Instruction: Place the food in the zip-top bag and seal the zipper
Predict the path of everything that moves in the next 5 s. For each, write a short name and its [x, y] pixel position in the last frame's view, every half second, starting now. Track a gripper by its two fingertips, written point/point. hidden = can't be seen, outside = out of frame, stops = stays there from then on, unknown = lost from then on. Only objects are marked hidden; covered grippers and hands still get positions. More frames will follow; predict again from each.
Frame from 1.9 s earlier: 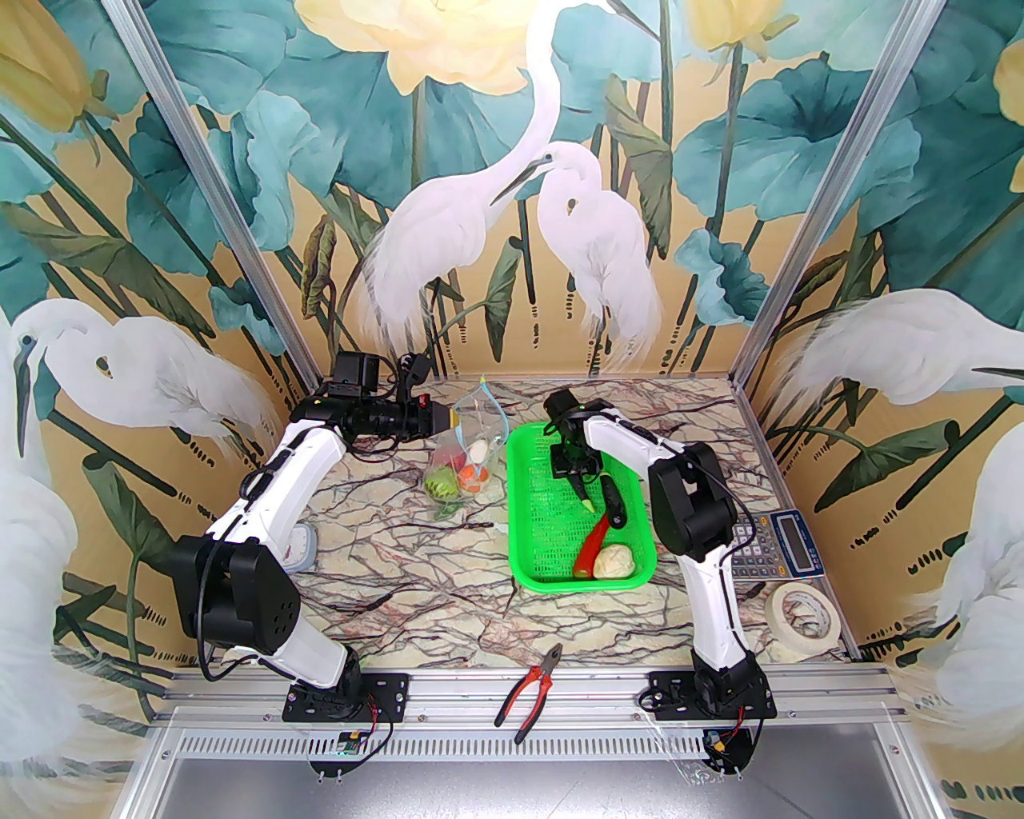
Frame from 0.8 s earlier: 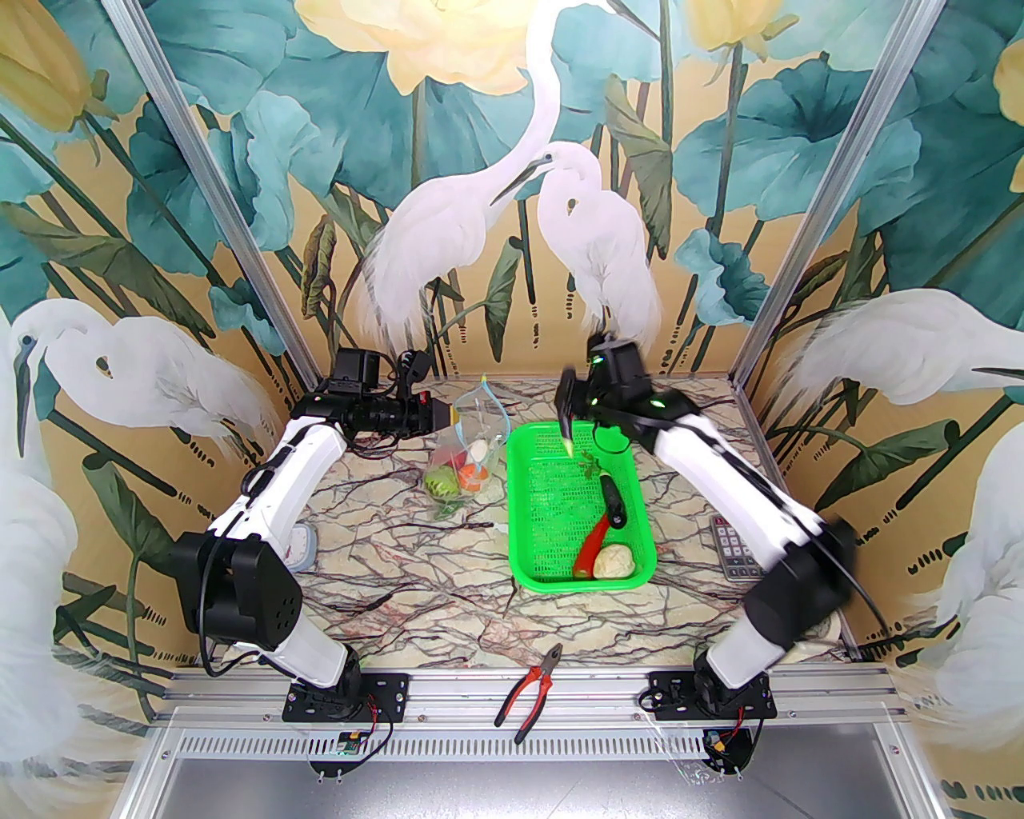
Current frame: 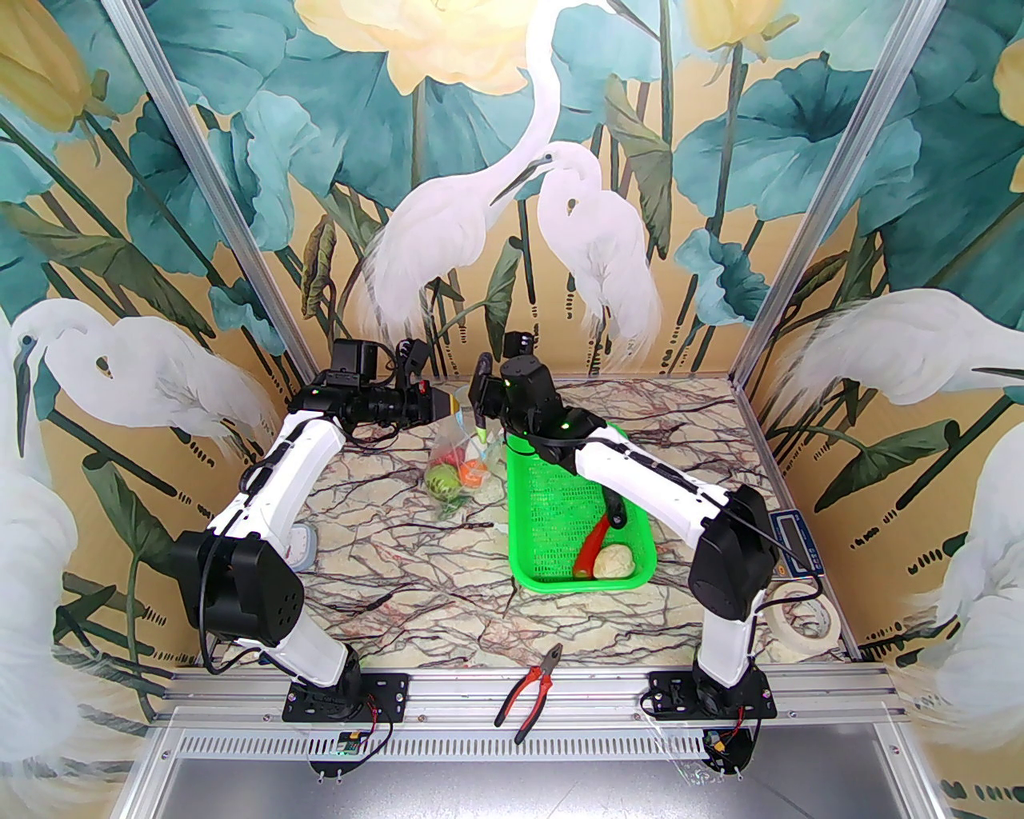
dark eggplant with short green stem: [482, 394] [482, 409] [483, 425] [483, 436] stops
dark eggplant with leafy top: [610, 494] [610, 494] [610, 494] [610, 494] [610, 494] [608, 495] [598, 496] [589, 497] [588, 503] [581, 451] [522, 398]
long red pepper: [592, 545] [592, 545] [592, 545] [592, 545] [592, 545] [590, 545] [581, 544] [571, 542] stops
right gripper: [475, 401]/[480, 392] [484, 408]/[488, 394] [492, 415]/[496, 397] [525, 444]/[539, 428] [580, 496]/[617, 489] [582, 507]/[619, 497] [581, 497]/[612, 493] [579, 488]/[605, 490] [581, 491]/[598, 491] [576, 437]/[589, 436] [518, 394]/[527, 387]

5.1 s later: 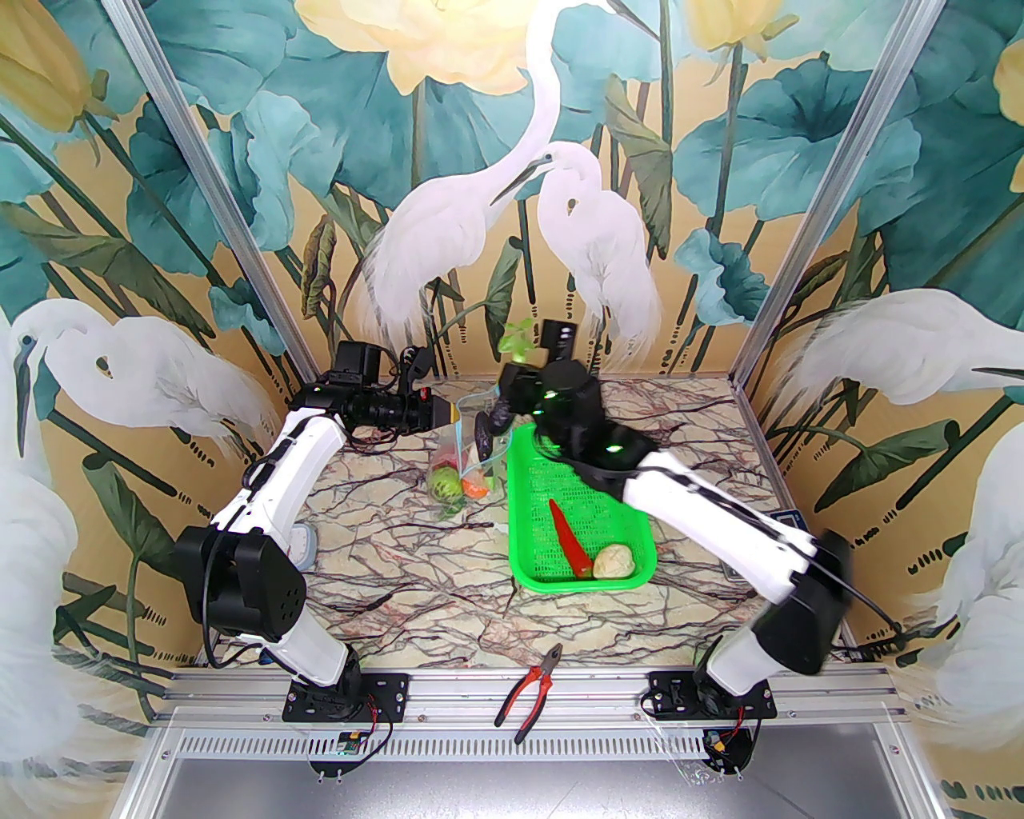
dark eggplant with short green stem: [483, 438] [483, 446] [482, 453] stops
dark eggplant with leafy top: [507, 389] [477, 408] [475, 422] [479, 428] stops
long red pepper: [570, 542] [570, 542] [570, 542] [570, 542] [570, 542] [570, 542] [570, 542] [570, 542] [570, 534] [563, 487] [522, 410]
right gripper: [504, 387]/[512, 379] [469, 406]/[478, 398] [467, 421]/[478, 411] [466, 435]/[472, 408] [474, 424]/[477, 399] [516, 448]/[523, 428] [534, 507]/[562, 494] [550, 544]/[583, 536] [560, 537]/[580, 531] [553, 491]/[571, 486] [510, 420]/[524, 413]

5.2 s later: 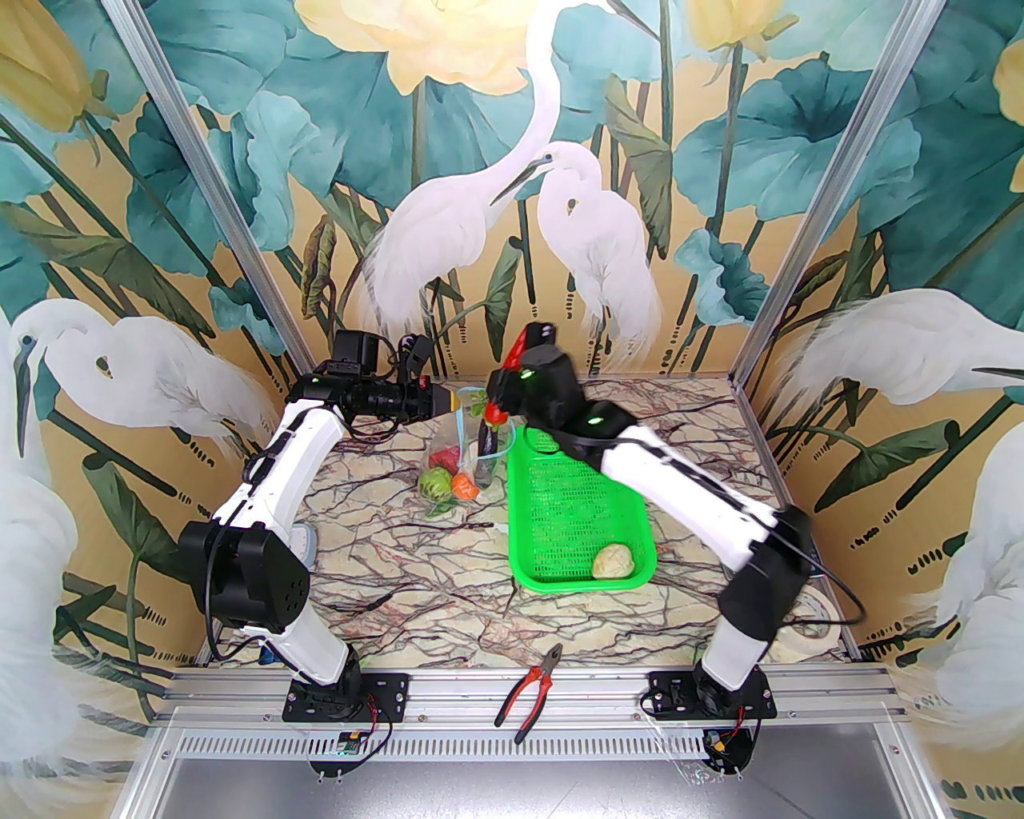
clear zip-top bag with blue zipper: [467, 445] [466, 445] [466, 443] [466, 443] [466, 443] [466, 443] [467, 442] [458, 434] [442, 420] [431, 412] [441, 425]
dark eggplant with short green stem: [483, 459] [483, 459] [486, 454] [486, 454] [486, 454] [486, 454] [486, 454] [478, 448] [463, 438] [452, 432] [457, 443]
dark eggplant with leafy top: [486, 429] [485, 432] [485, 430] [485, 430] [485, 429] [485, 429] [485, 429] [474, 425] [456, 419] [444, 416] [453, 426]
long red pepper: [506, 379] [485, 405] [478, 419] [482, 422] [486, 424] [488, 425] [489, 423] [475, 420] [450, 416] [432, 415] [443, 426]
small green cabbage: [435, 483] [435, 483] [438, 483] [438, 483] [437, 483] [437, 483] [437, 483] [433, 478] [427, 469] [422, 463] [418, 465]
orange carrot: [464, 485] [464, 485] [467, 478] [467, 478] [466, 478] [466, 478] [466, 478] [458, 475] [445, 470] [435, 467] [433, 472]
round red fruit: [443, 459] [443, 459] [443, 457] [443, 457] [443, 456] [443, 456] [443, 456] [439, 453] [431, 448] stops
white radish: [470, 457] [470, 457] [470, 456] [470, 455] [470, 453] [470, 453] [470, 453] [466, 450] [459, 446] [453, 443] hidden
left gripper: [459, 398]/[459, 401] [459, 397]/[459, 400] [459, 392]/[459, 395] [459, 391]/[459, 394] [459, 391]/[459, 394] [459, 390]/[459, 394] [459, 390]/[459, 394] [445, 384]/[445, 387] [421, 372]/[421, 375] [405, 367]/[405, 370] [423, 387]/[423, 391]
right gripper: [493, 392]/[506, 384] [474, 414]/[486, 406] [467, 424]/[480, 413] [478, 416]/[487, 400] [489, 408]/[494, 388] [500, 408]/[501, 387] [508, 419]/[510, 402] [496, 410]/[497, 399] [468, 388]/[469, 385] [456, 381]/[459, 385] [503, 438]/[521, 441]

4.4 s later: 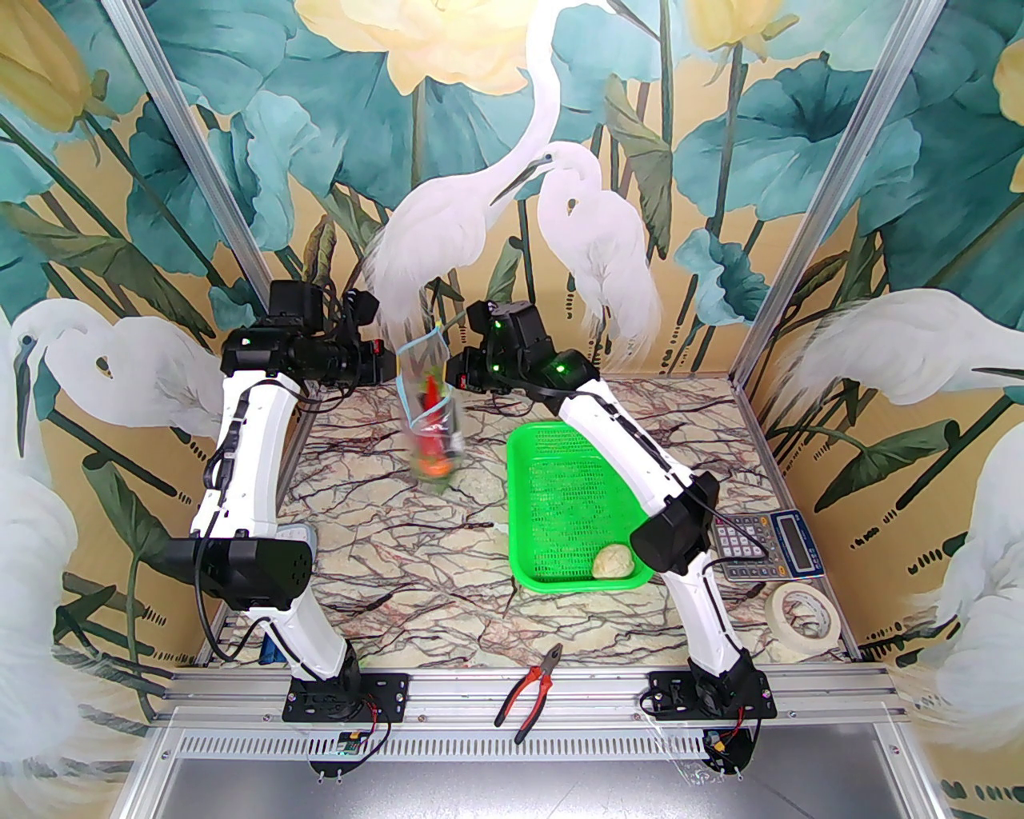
clear zip-top bag with blue zipper: [429, 409] [439, 423] [449, 436] [459, 449] stops
dark eggplant with short green stem: [451, 430] [456, 441] [461, 452] [466, 462] stops
dark eggplant with leafy top: [442, 414] [451, 424] [461, 435] [470, 445] stops
long red pepper: [430, 413] [441, 424] [451, 435] [461, 446] stops
round beige bun: [613, 561] [613, 561] [613, 561] [613, 561] [613, 563] [596, 544] [579, 515] [554, 448] [507, 413] [485, 424] [480, 459]
left gripper: [402, 363]/[402, 366] [419, 383]/[419, 387] [437, 404]/[437, 407] [454, 424]/[454, 427] [454, 424]/[454, 427] [454, 424]/[454, 427] [454, 424]/[454, 427] [455, 420]/[455, 423] stops
right gripper: [446, 370]/[446, 374] [493, 427]/[508, 430] [540, 484]/[570, 486] [587, 541]/[632, 542] [590, 555]/[633, 561] [576, 538]/[617, 546] [562, 509]/[598, 516] [539, 449]/[557, 440] [493, 418]/[500, 397] [470, 427]/[478, 406] [467, 433]/[472, 401]

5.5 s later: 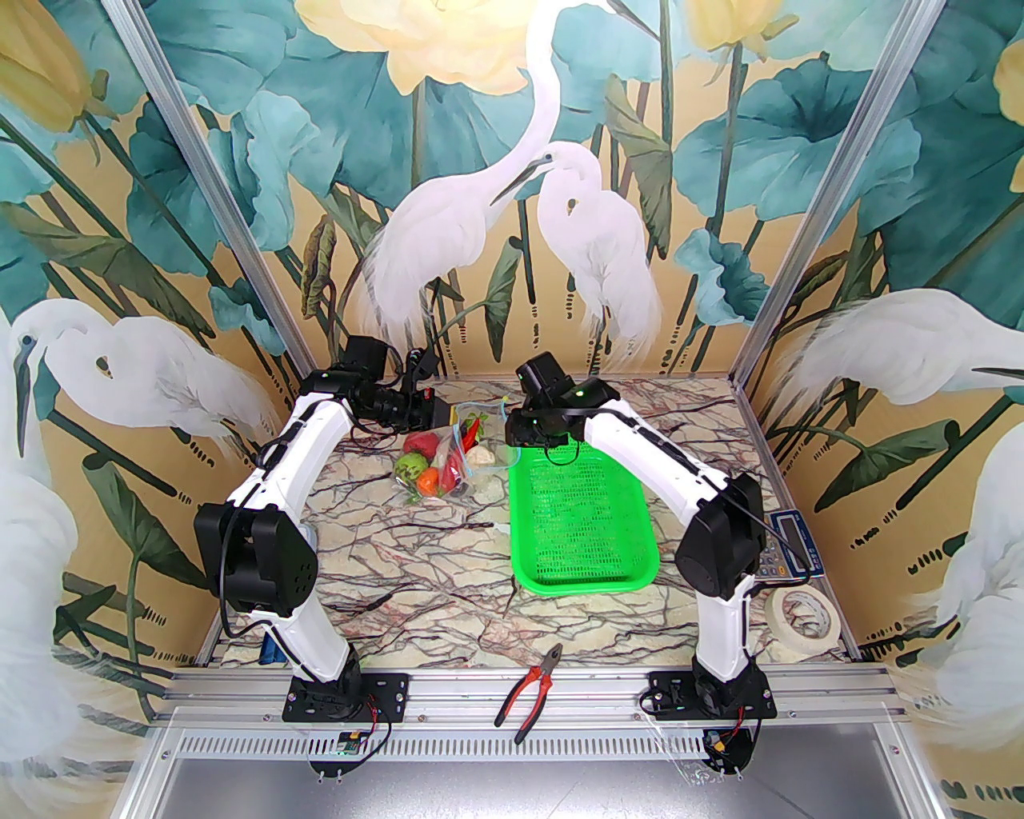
clear zip-top bag with blue zipper: [458, 451] [458, 451] [454, 453] [449, 447] [445, 440] [442, 435] [442, 435] [441, 435] [440, 435] [440, 435] [431, 429]
dark eggplant with short green stem: [461, 469] [461, 469] [459, 469] hidden hidden hidden hidden hidden hidden hidden [432, 461]
dark eggplant with leafy top: [469, 446] [469, 446] [467, 448] [463, 444] [460, 441] [456, 437] [456, 437] [456, 437] [455, 437] [454, 437] [442, 435]
long red pepper: [461, 451] [461, 451] [458, 451] [453, 448] [448, 445] [443, 442] [443, 442] [441, 442] [440, 442] [440, 442] [423, 444]
round beige bun: [480, 459] [480, 459] [475, 461] [468, 457] [462, 453] [454, 448] [454, 448] [454, 448] [453, 448] [453, 448] [435, 434]
left gripper: [456, 413]/[456, 416] [456, 413]/[456, 416] [456, 416]/[456, 419] [452, 423]/[452, 426] [449, 431]/[449, 434] [448, 427]/[442, 449] [441, 434]/[432, 464] [438, 441]/[427, 469] [444, 448]/[432, 475] [437, 456]/[431, 467] [426, 428]/[423, 434]
right gripper: [504, 445]/[507, 416] [499, 443]/[502, 421] [496, 435]/[498, 430] [482, 421]/[483, 416] [468, 407]/[469, 402] [458, 397]/[459, 392] [457, 397]/[459, 392] [455, 396]/[457, 392] [454, 395]/[455, 391] [453, 397]/[453, 387] [463, 402]/[464, 382]

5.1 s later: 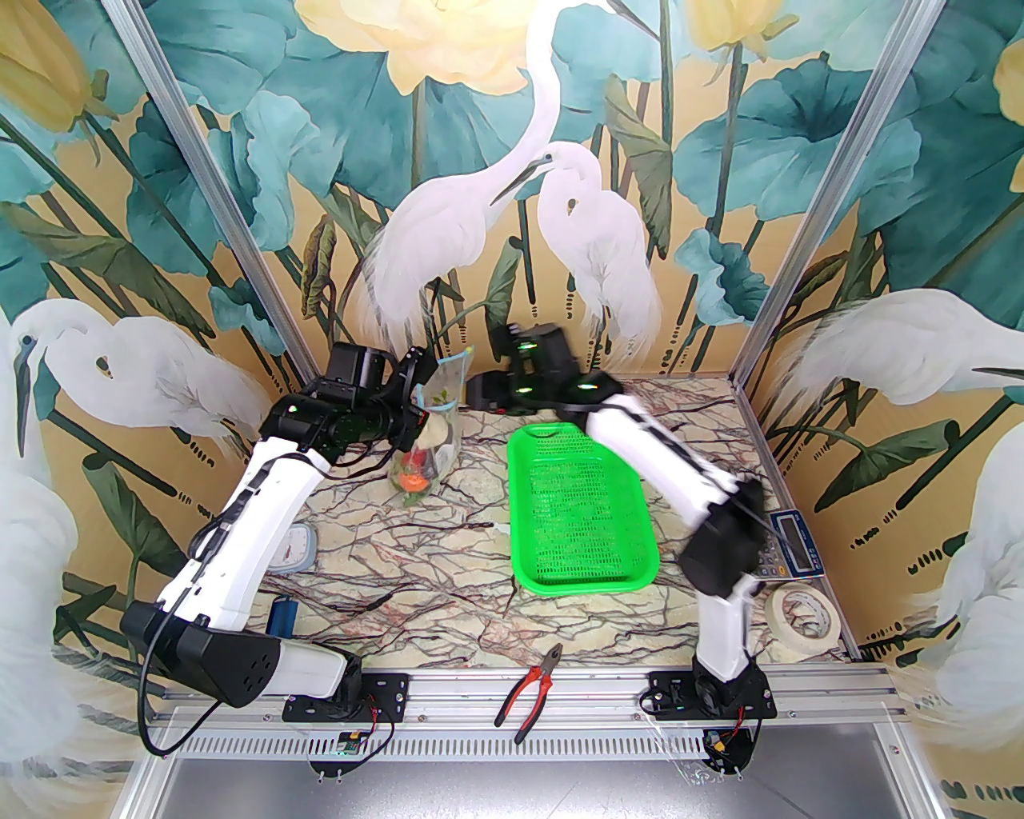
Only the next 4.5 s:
clear zip-top bag with blue zipper: [429, 427] [452, 473] [462, 484] [459, 486] [458, 483] [458, 483] [455, 478] [448, 466] [450, 472] [451, 477]
dark eggplant with short green stem: [432, 461] [457, 502] [450, 515] [452, 520] [451, 517] [451, 517] [446, 512] [434, 499] [438, 505] [442, 510]
dark eggplant with leafy top: [438, 435] [465, 490] [465, 507] [467, 511] [466, 509] [466, 509] [464, 507] [459, 504] [464, 510] [467, 515]
long red pepper: [419, 445] [444, 489] [444, 497] [448, 503] [446, 501] [446, 501] [443, 497] [434, 490] [437, 497] [440, 502]
round beige bun: [430, 430] [454, 461] [472, 474] stops
small green cabbage: [405, 470] [442, 518] hidden hidden hidden hidden hidden hidden hidden hidden
orange carrot: [413, 481] [448, 530] [423, 535] [430, 543] [430, 541] [430, 541] [427, 533] [418, 515] [419, 522] [421, 528]
white radish: [443, 457] [474, 501] [471, 533] [478, 535] [477, 534] [477, 534] [473, 531] [462, 525] [465, 531] [467, 536]
left gripper: [424, 421]/[421, 427] [427, 446]/[425, 451] [433, 441]/[431, 445] [415, 448]/[414, 453] [413, 443]/[411, 448] [413, 443]/[411, 448] [409, 435]/[408, 440] [400, 414]/[398, 419] [393, 396]/[390, 409] [387, 381]/[384, 401]
right gripper: [466, 403]/[467, 381] [520, 389]/[522, 373] [514, 406]/[516, 389] [532, 413]/[535, 399] [511, 428]/[514, 414] [493, 430]/[494, 421] [485, 425]/[485, 420] [483, 422]/[483, 419] [488, 429]/[488, 425] [491, 433]/[491, 430]

